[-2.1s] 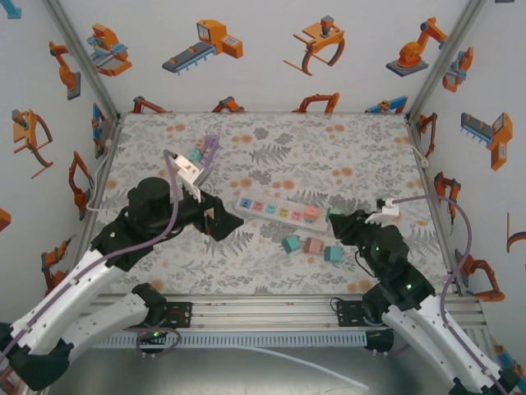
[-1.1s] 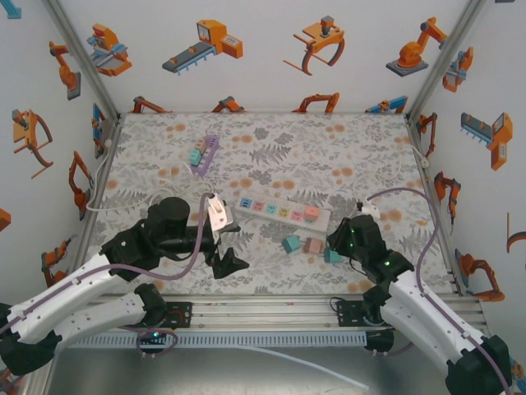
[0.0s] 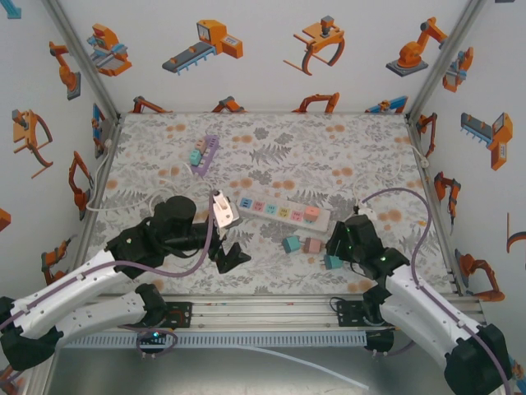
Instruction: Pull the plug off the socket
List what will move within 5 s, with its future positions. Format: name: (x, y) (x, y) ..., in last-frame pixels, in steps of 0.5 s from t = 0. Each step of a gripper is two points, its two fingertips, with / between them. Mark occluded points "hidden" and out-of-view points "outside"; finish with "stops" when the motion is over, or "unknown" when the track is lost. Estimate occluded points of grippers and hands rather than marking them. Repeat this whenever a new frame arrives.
salmon cube plug: (311, 213) (311, 213) (311, 213) (311, 213) (311, 213) hidden hidden hidden hidden (310, 196) (310, 236)
robot's left gripper: (245, 218)/(255, 250) (228, 192)/(254, 212) (213, 179)/(242, 180) (225, 184)/(252, 179) (234, 191)/(254, 187) (237, 195)/(253, 192) (238, 195)/(253, 191) (236, 196)/(251, 191) (228, 195)/(249, 189) (228, 174)/(254, 176) (234, 215)/(243, 244)
robot's right gripper: (333, 233)/(347, 237) (340, 205)/(357, 205) (319, 185)/(336, 177) (298, 194)/(311, 183) (297, 207)/(308, 196) (297, 210)/(303, 201) (298, 213)/(302, 204) (293, 210)/(297, 202) (292, 186)/(298, 178) (313, 182)/(321, 179) (315, 219)/(322, 219)

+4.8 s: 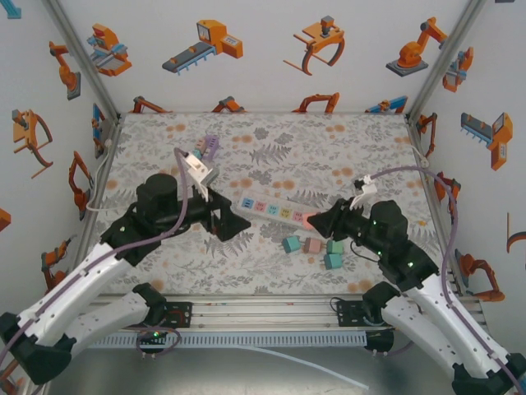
salmon cube plug: (310, 221) (310, 260) (308, 266) stops
brownish pink cube plug: (201, 146) (201, 146) (201, 146) (201, 146) (201, 146) (201, 146) hidden hidden hidden hidden (251, 176)
purple power strip: (205, 156) (205, 156) (205, 156) (205, 156) (205, 156) (205, 156) (205, 156) (205, 156) (230, 170) (251, 184) (251, 184)
robot's left gripper: (233, 192)/(250, 211) (240, 233)/(243, 268) (250, 240)/(252, 275) (247, 234)/(253, 267) (206, 184)/(234, 204) (169, 139)/(200, 138) (190, 136)/(214, 137) (200, 150)/(213, 151) (222, 157)/(232, 161) (255, 177)/(257, 188) (253, 146)/(261, 170)
robot's right gripper: (315, 205)/(322, 204) (307, 242)/(315, 243) (303, 250)/(311, 250) (307, 247)/(318, 247) (318, 200)/(334, 197) (278, 170)/(307, 159) (273, 195)/(298, 185) (281, 194)/(307, 185) (293, 195)/(320, 186) (298, 197)/(325, 190) (295, 194)/(322, 186)

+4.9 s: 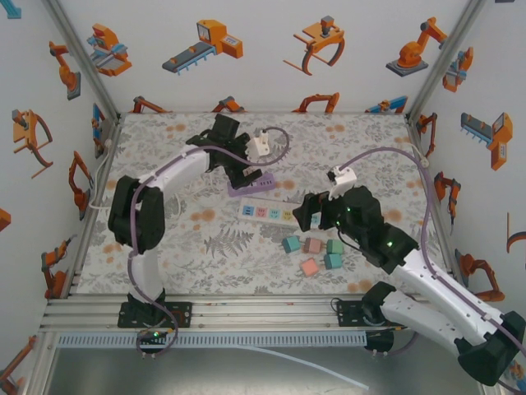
brownish pink cube plug: (251, 176) (251, 176) (251, 176) (251, 176) (251, 176) (250, 176) (250, 176) (249, 175) (245, 174) (242, 172) (244, 167)
robot's left gripper: (254, 156)/(261, 179) (217, 120)/(244, 135) (188, 161)/(213, 150) (196, 181)/(214, 171) (206, 187)/(220, 178) (209, 187)/(222, 178) (212, 186)/(220, 180) (210, 185)/(218, 180) stops
robot's right gripper: (297, 197)/(324, 190) (273, 161)/(300, 143) (246, 172)/(251, 142) (247, 181)/(245, 161) (245, 181)/(244, 169) (243, 178)/(242, 170) (241, 177)/(240, 170) (238, 173)/(238, 166) (236, 179)/(236, 171) (229, 173)/(230, 165) (236, 171)/(236, 163)

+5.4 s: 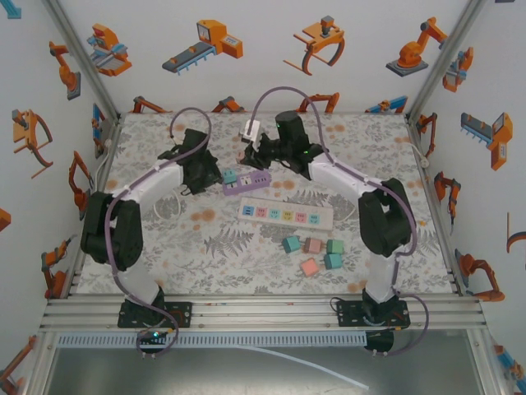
brownish pink cube plug: (244, 156) (279, 146) (306, 209) (288, 260) (286, 264) (286, 267) (289, 266) stops
robot's left gripper: (203, 178)/(216, 171) (196, 152)/(216, 149) (210, 190)/(225, 218) (227, 235)/(233, 269) (247, 237)/(252, 270) (242, 229)/(250, 262) (228, 212)/(246, 240) (179, 193)/(210, 196) (173, 190)/(197, 176) (177, 184)/(200, 169) (182, 185)/(203, 171)
robot's right gripper: (236, 155)/(239, 146) (279, 134)/(287, 130) (313, 195)/(319, 196) (286, 242)/(293, 243) (279, 251)/(287, 252) (282, 249)/(291, 249) (290, 236)/(302, 236) (282, 198)/(299, 183) (241, 191)/(243, 166) (221, 179)/(220, 158) (218, 184)/(217, 169)

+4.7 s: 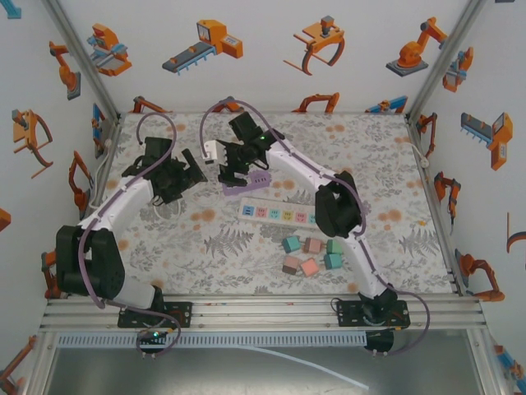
teal cube plug: hidden hidden (228, 177) (226, 175) (224, 167) (221, 143) (246, 146) (266, 192) (270, 253) stops
robot's left gripper: (178, 184)/(200, 169) (187, 185)/(206, 171) (200, 187)/(217, 175) (201, 187)/(216, 176) (203, 186)/(216, 177) (196, 182)/(215, 170) (189, 167)/(213, 161) (192, 200)/(209, 223) (196, 233)/(206, 265) (209, 237)/(218, 267) (224, 238)/(230, 269)
robot's right gripper: (219, 181)/(217, 161) (219, 183)/(218, 171) (218, 181)/(218, 173) (217, 179)/(216, 171) (212, 170)/(212, 162) (210, 145)/(211, 136) (239, 126)/(245, 119) (278, 185)/(284, 182) (263, 238)/(269, 236) (257, 248)/(264, 245) (255, 248)/(265, 242)

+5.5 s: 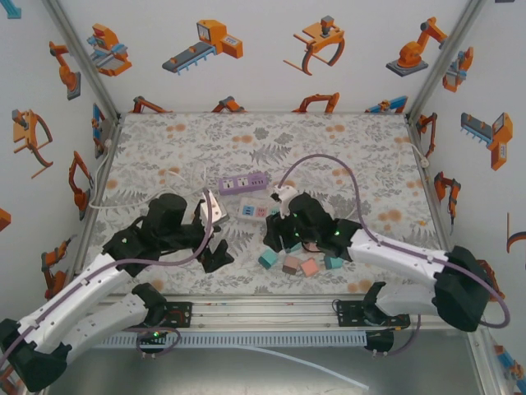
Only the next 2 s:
robot's left gripper: (227, 222)/(239, 250) (196, 196)/(225, 206) (140, 201)/(171, 194) (140, 198)/(168, 192) (144, 184)/(172, 180)
robot's right gripper: (263, 227)/(275, 220) (328, 187)/(355, 186) (367, 196)/(396, 203) (363, 182)/(391, 187) (362, 184)/(390, 190)

